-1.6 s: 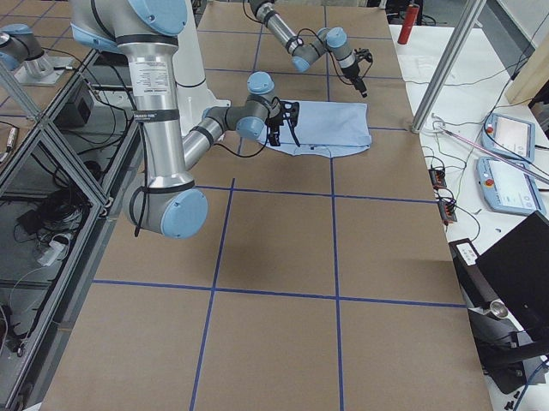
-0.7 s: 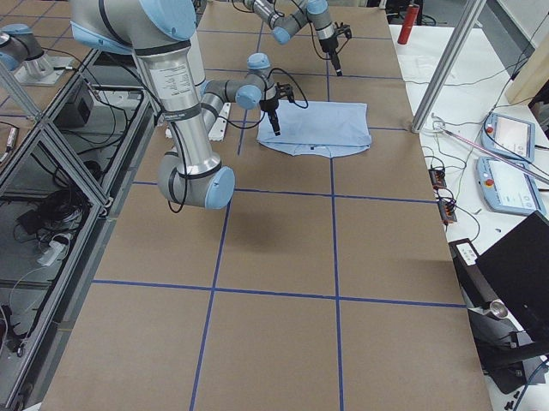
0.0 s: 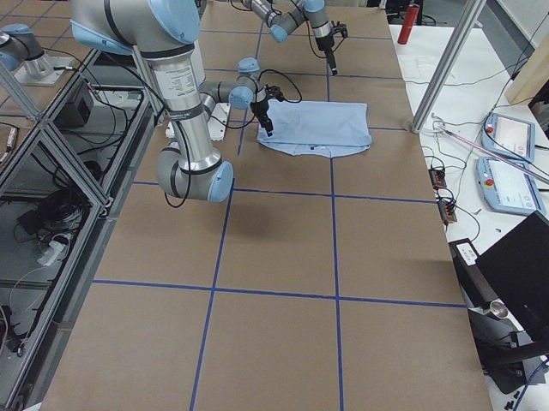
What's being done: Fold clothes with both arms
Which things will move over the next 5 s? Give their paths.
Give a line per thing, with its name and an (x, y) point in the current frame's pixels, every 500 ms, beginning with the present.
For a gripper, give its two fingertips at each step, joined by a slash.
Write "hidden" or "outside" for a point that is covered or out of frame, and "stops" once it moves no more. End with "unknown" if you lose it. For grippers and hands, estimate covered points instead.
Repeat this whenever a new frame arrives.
robot's right gripper: (263, 127)/(270, 136) (264, 133)/(267, 137) (265, 134)/(268, 137) (270, 136)/(270, 136) (272, 140)/(272, 140) (265, 150)/(265, 151) (270, 143)/(273, 153) (293, 136)/(297, 148) (297, 140)/(303, 151) (292, 145)/(298, 156) (291, 147)/(296, 158)

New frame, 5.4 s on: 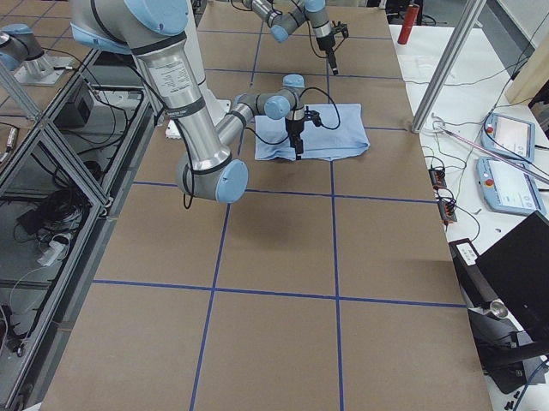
robot's right gripper: (293, 149)/(298, 160) (296, 153)/(301, 164) (298, 159)/(304, 170) (305, 147)/(310, 160) (313, 131)/(319, 144) (328, 138)/(334, 150) (333, 143)/(339, 154) (333, 145)/(340, 157) (335, 147)/(342, 159) (342, 154)/(349, 165) (343, 142)/(350, 155)

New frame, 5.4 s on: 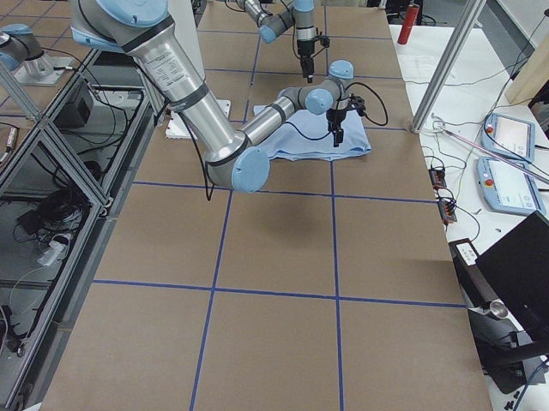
robot's left gripper: (304, 79)/(309, 84) (270, 95)/(278, 102) (253, 102)/(262, 110) (253, 103)/(263, 112) (255, 104)/(263, 111) (255, 105)/(263, 112) (254, 105)/(261, 112) (255, 108)/(260, 112) (257, 109)/(258, 111) (257, 108)/(257, 108) (256, 106)/(256, 106)
robot's right gripper: (329, 132)/(334, 146) (307, 128)/(309, 145) (297, 127)/(297, 144) (296, 127)/(296, 144) (296, 127)/(296, 145) (296, 128)/(297, 145) (296, 127)/(297, 145) (296, 127)/(297, 145) (296, 127)/(297, 145) (295, 126)/(295, 143) (282, 121)/(278, 138)

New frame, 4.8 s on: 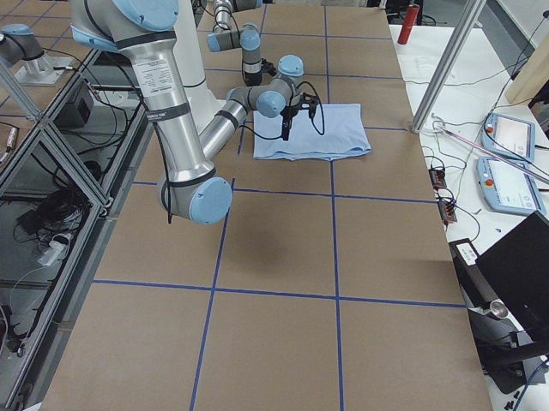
light blue shirt: (310, 132) (310, 132) (310, 132) (310, 132) (310, 132) (310, 132) (310, 132) (309, 131) (308, 131) (305, 129) (286, 122)
robot's left gripper: (256, 106)/(256, 106) (256, 106)/(256, 106) (255, 106)/(255, 106) (255, 106)/(255, 106) (255, 106)/(255, 106) (255, 106)/(255, 106) (255, 106)/(255, 106) (255, 106)/(255, 106) (255, 106)/(255, 106) (251, 100)/(252, 101) (229, 86)/(229, 86)
robot's right gripper: (288, 123)/(285, 140) (272, 122)/(264, 137) (263, 133)/(253, 145) (264, 135)/(254, 148) (264, 140)/(254, 152) (264, 141)/(254, 154) (263, 143)/(253, 155) (261, 146)/(256, 152) (259, 144)/(259, 145) (259, 133)/(258, 134) (241, 117)/(240, 118)

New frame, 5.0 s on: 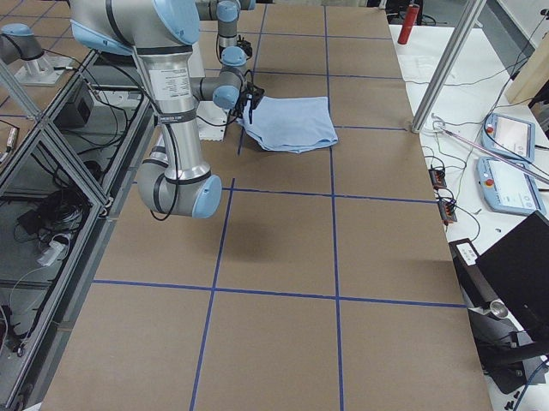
light blue shirt: (287, 122) (286, 122) (287, 122) (293, 122) (300, 122) (303, 123) stops
robot's left gripper: (230, 87)/(230, 87) (229, 80)/(229, 80) (259, 80)/(259, 80) (280, 83)/(280, 83) (299, 88)/(299, 88) (335, 80)/(339, 83) (336, 73)/(343, 81) (336, 67)/(342, 75) stops
robot's right gripper: (242, 117)/(241, 118) (236, 112)/(236, 113) (266, 113)/(266, 114) (293, 116)/(292, 117) (312, 117)/(312, 118) (341, 121)/(336, 129) (346, 114)/(337, 129) (324, 118)/(320, 131) (318, 127)/(316, 139) (322, 134)/(322, 145) (335, 141)/(336, 152)

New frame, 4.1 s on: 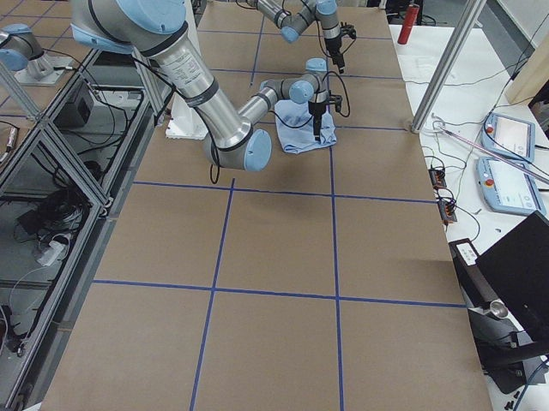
robot's left gripper: (335, 65)/(341, 73) (335, 65)/(341, 73) (334, 65)/(340, 73) (337, 49)/(340, 58) (340, 13)/(338, 22) outside/(324, 0) outside/(315, 0) outside/(311, 0) outside/(306, 0) stops
robot's right gripper: (318, 129)/(317, 141) (325, 135)/(324, 146) (340, 142)/(341, 154) (359, 154)/(363, 169) (357, 198)/(364, 220) (321, 248)/(326, 277) (307, 260)/(310, 291) (305, 260)/(307, 291) (304, 261)/(307, 292) (305, 260)/(306, 291) (304, 256)/(302, 287)

